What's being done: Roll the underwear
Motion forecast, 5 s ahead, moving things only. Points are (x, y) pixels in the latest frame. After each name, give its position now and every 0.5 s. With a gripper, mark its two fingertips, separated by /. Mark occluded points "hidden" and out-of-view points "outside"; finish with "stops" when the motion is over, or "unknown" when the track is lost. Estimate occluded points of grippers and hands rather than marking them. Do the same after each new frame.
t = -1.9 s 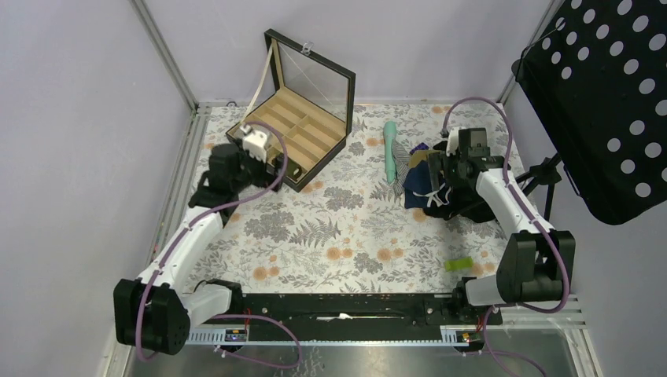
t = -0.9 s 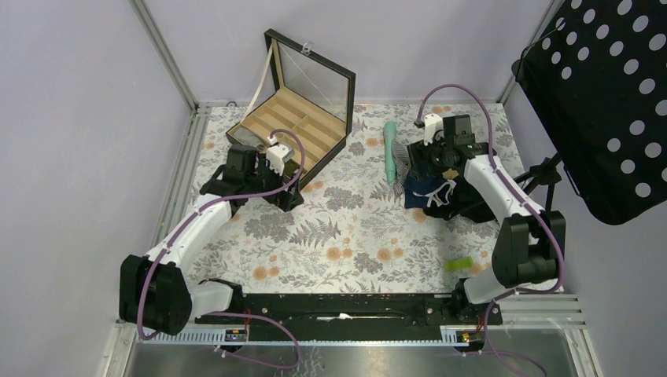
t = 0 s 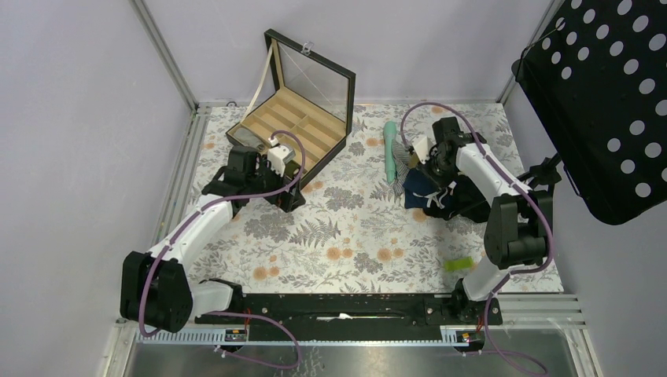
navy underwear with white trim: (423, 187) (385, 200) (372, 206) (373, 206) (373, 206) (373, 206) (324, 175) (335, 200) (340, 207) stops
robot's left gripper: (284, 186)/(305, 200) (281, 179)/(302, 195) (277, 179)/(298, 196) (280, 184)/(299, 201) (267, 191)/(289, 195) (253, 195)/(277, 195) (249, 190)/(274, 189) (250, 180)/(273, 179) (264, 201)/(280, 197) (288, 215)/(298, 212) (285, 213)/(294, 210)
robot's right gripper: (436, 190)/(439, 187) (405, 178)/(405, 178) (386, 172)/(386, 172) (405, 195)/(415, 190) (353, 198)/(356, 185) (345, 204)/(346, 200) (314, 150)/(314, 150) (406, 208)/(417, 208) (391, 167)/(398, 163) (370, 157)/(378, 154) (362, 161)/(369, 158)

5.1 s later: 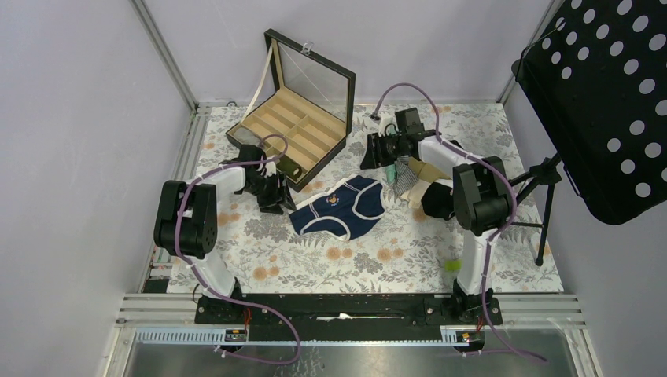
navy underwear with white trim: (340, 207) (340, 207) (340, 207) (340, 207) (332, 194) (318, 153) (343, 211) (344, 223) (344, 224) (344, 224) (342, 232)
robot's left gripper: (282, 212)/(295, 208) (288, 211)/(295, 209) (294, 211)/(294, 211) (292, 210)/(293, 210) (289, 180)/(289, 180) (276, 143)/(276, 143) (295, 188)/(295, 188) (298, 187)/(313, 190) (301, 204)/(307, 207) (293, 223)/(298, 228) (286, 229)/(292, 239)
robot's right gripper: (360, 167)/(367, 165) (352, 178)/(358, 176) (353, 173)/(360, 170) (352, 172)/(354, 171) (353, 155)/(353, 155) (368, 130)/(368, 130) (381, 175)/(381, 175) (384, 180)/(399, 179) (380, 191)/(381, 191) (380, 213)/(382, 213) (375, 209)/(379, 207)

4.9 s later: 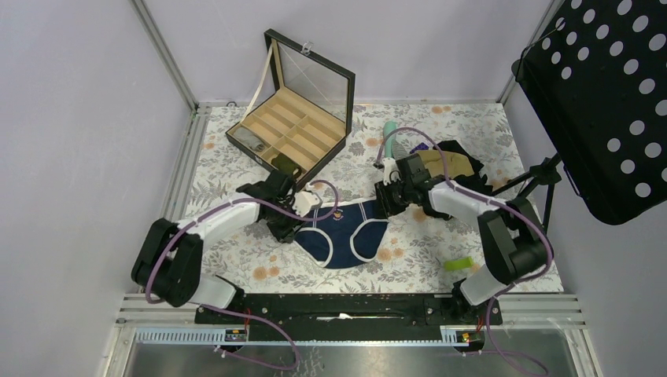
robot's left gripper: (287, 233)/(291, 241) (297, 219)/(303, 228) (296, 220)/(302, 229) (297, 192)/(308, 202) (287, 197)/(302, 206) (282, 197)/(295, 200) (290, 207)/(298, 206) (297, 203)/(301, 203) (299, 204)/(300, 204) (294, 204)/(295, 204) (293, 206)/(294, 206)
robot's right gripper: (375, 214)/(379, 212) (368, 201)/(372, 200) (370, 201)/(373, 200) (367, 191)/(370, 190) (371, 195)/(375, 194) (378, 189)/(383, 184) (381, 196)/(387, 191) (381, 196)/(387, 191) (342, 207)/(344, 199) (295, 243)/(293, 235) (284, 241)/(283, 235)

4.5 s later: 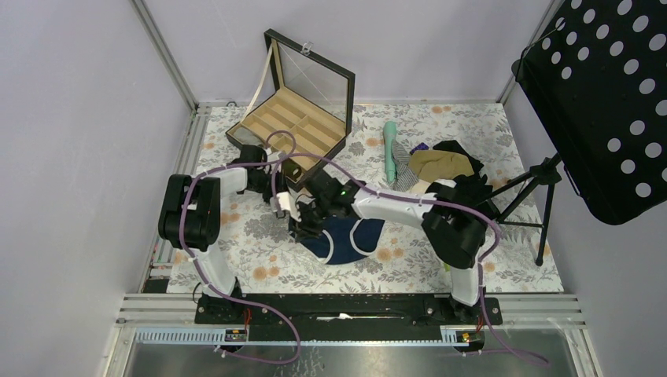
navy underwear with white trim: (338, 230) (337, 231) (336, 231) (329, 232) (317, 234) (312, 233) (320, 233) (327, 231) stops
robot's left gripper: (294, 204)/(295, 204) (293, 206)/(294, 206) (293, 206)/(293, 206) (292, 206)/(292, 206) (286, 205)/(286, 205) (279, 189)/(279, 189) (300, 180)/(301, 180) (320, 181)/(321, 181) (333, 187)/(333, 187) (335, 186)/(336, 186) (340, 187)/(340, 188)
robot's right gripper: (296, 241)/(294, 234) (284, 241)/(283, 235) (287, 241)/(286, 234) (288, 240)/(287, 234) (275, 237)/(275, 237) (262, 232)/(262, 232) (284, 214)/(284, 214) (315, 218)/(315, 218) (335, 228)/(335, 228) (341, 227)/(341, 227) (343, 229)/(343, 229)

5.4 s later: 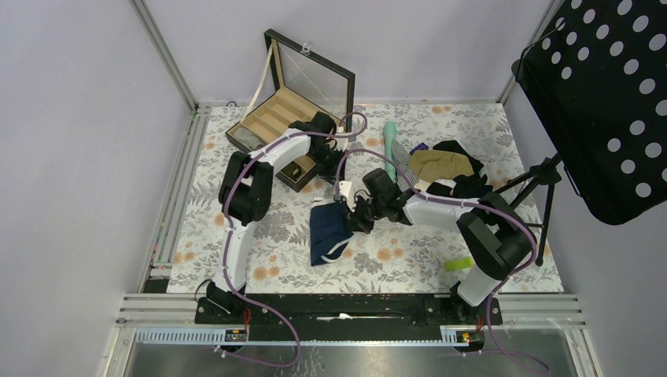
robot's left gripper: (344, 188)/(344, 188) (346, 180)/(353, 181) (337, 182)/(350, 184) (325, 219)/(330, 221) (326, 233)/(328, 236) (321, 211)/(325, 223) (310, 227)/(314, 235) (310, 215)/(315, 224) (332, 187)/(339, 194) (356, 196)/(359, 201) (328, 183)/(335, 192)
robot's right gripper: (346, 229)/(346, 229) (370, 207)/(375, 199) (372, 213)/(376, 210) (345, 191)/(345, 191) (353, 199)/(353, 199) (348, 176)/(349, 176) (340, 187)/(341, 187) (357, 196)/(357, 196) (379, 184)/(382, 183) (398, 185)/(401, 185) (382, 196)/(385, 196)

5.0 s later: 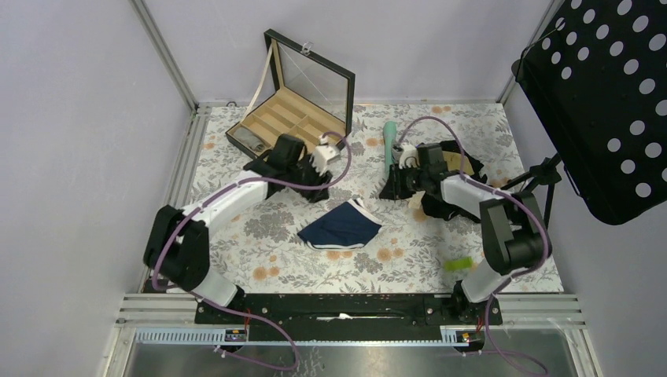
robot's left gripper: (323, 189)/(329, 198) (308, 219)/(313, 228) (307, 224)/(312, 232) (306, 225)/(310, 233) (303, 215)/(308, 226) (315, 210)/(317, 214) (312, 222)/(313, 224) (309, 206)/(311, 212) (300, 172)/(315, 189) (298, 182)/(317, 197) (284, 179)/(305, 191)
robot's right gripper: (379, 195)/(382, 195) (349, 201)/(355, 199) (348, 200)/(352, 199) (351, 201)/(351, 201) (362, 201)/(362, 201) (357, 191)/(361, 190) (357, 202)/(357, 202) (365, 198)/(365, 197) (370, 186)/(375, 182) (374, 229)/(374, 220) (372, 240)/(370, 233)

